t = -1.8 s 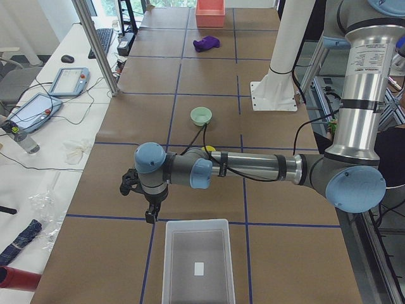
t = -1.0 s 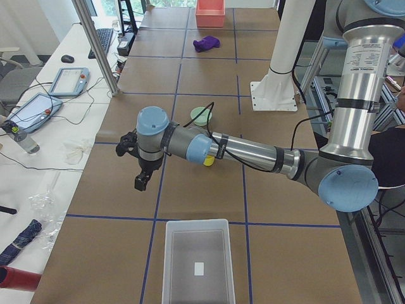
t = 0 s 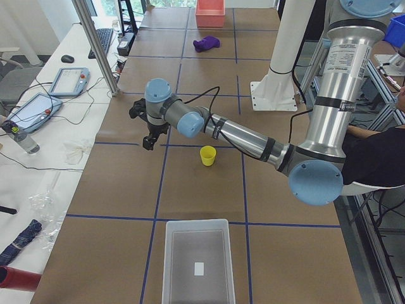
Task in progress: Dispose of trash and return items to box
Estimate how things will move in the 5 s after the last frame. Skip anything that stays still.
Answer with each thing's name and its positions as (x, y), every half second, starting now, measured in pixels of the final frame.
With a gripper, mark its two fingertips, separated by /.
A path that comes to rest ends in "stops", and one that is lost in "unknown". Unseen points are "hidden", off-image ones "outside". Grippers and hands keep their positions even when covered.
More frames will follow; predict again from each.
yellow cup: (208, 156) (208, 156) (208, 156) (208, 156) (208, 156) (208, 156) (208, 156) (208, 156) (201, 153) (194, 150) (187, 146)
robot's left gripper: (151, 149)/(164, 135) (169, 150)/(179, 136) (190, 159)/(196, 144) (196, 163)/(200, 147) (198, 162)/(202, 147) (202, 165)/(206, 150) (204, 167)/(208, 152) (206, 167)/(208, 155) (206, 161)/(206, 160) (196, 153)/(196, 153) (184, 152)/(184, 151)
robot's right gripper: outside outside (202, 0)/outside (201, 0)/outside (201, 0)/outside (201, 0)/outside (202, 1)/outside (202, 1)/outside (202, 1)/outside (202, 4)/outside (202, 16)/(203, 11)

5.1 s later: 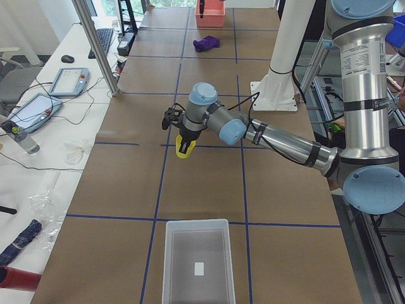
yellow cup: (185, 146) (178, 159) (175, 173) (182, 188) (188, 204) (192, 214) hidden hidden hidden hidden (205, 245)
purple cloth: (206, 44) (206, 44) (206, 42) (203, 39) (201, 35) (200, 31) (199, 23) (198, 16) (197, 11) (198, 9) (198, 5)
robot's left gripper: (182, 152)/(182, 152) (169, 164)/(170, 163) (167, 175)/(168, 174) (168, 187)/(169, 187) (176, 200)/(177, 199) (192, 233)/(192, 232) (202, 250)/(202, 249) (203, 257)/(203, 256) (201, 248)/(201, 247) (200, 242)/(200, 242) (197, 246)/(200, 235)
robot's right gripper: (202, 19)/(203, 14) (200, 44)/(202, 38) (201, 50)/(202, 44) (200, 47)/(201, 45) (198, 33)/(198, 33) (198, 16)/(198, 16) (196, 4)/(196, 4) outside outside outside outside

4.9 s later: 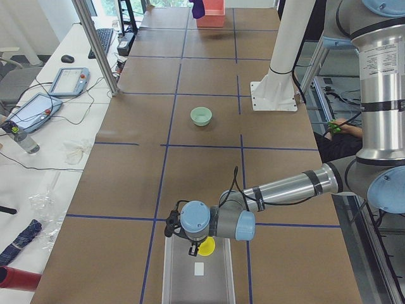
yellow cup: (205, 245) (204, 240) (203, 237) stops
pale green bowl: (201, 116) (201, 116) (201, 116) hidden hidden hidden (201, 116) (201, 116) (201, 116) (201, 110) (200, 101)
purple cloth: (198, 6) (199, 3) (201, 1) (203, 3) (204, 5) (205, 8) stops
robot's left gripper: (197, 245)/(200, 237) (189, 247)/(197, 224) (171, 221)/(181, 200) (146, 171)/(158, 152) (157, 122)/(163, 105) (182, 110)/(184, 95) (199, 117)/(198, 103) (202, 123)/(200, 111) (202, 125)/(201, 116) (202, 125)/(202, 121) (202, 112)/(202, 112)

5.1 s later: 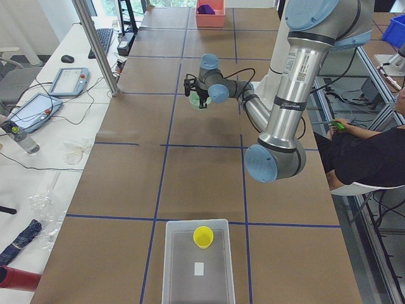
pale green bowl: (200, 100) (188, 114) (177, 128) (170, 163) (179, 219) hidden hidden hidden (201, 292) stops
robot's left gripper: (201, 109)/(201, 109) (188, 103)/(188, 102) (174, 127)/(174, 127) (163, 172)/(163, 172) (166, 240)/(166, 239) (190, 281)/(190, 280) (200, 297)/(200, 295) outside/(191, 277) (157, 265)/(163, 236) (141, 234)/(154, 210) (155, 205)/(167, 185)

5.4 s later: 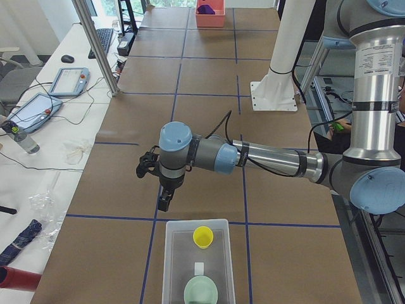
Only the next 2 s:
robot's left gripper: (165, 210)/(174, 189) (171, 220)/(178, 198) (171, 220)/(178, 198) (172, 221)/(179, 199) (172, 223)/(179, 201)

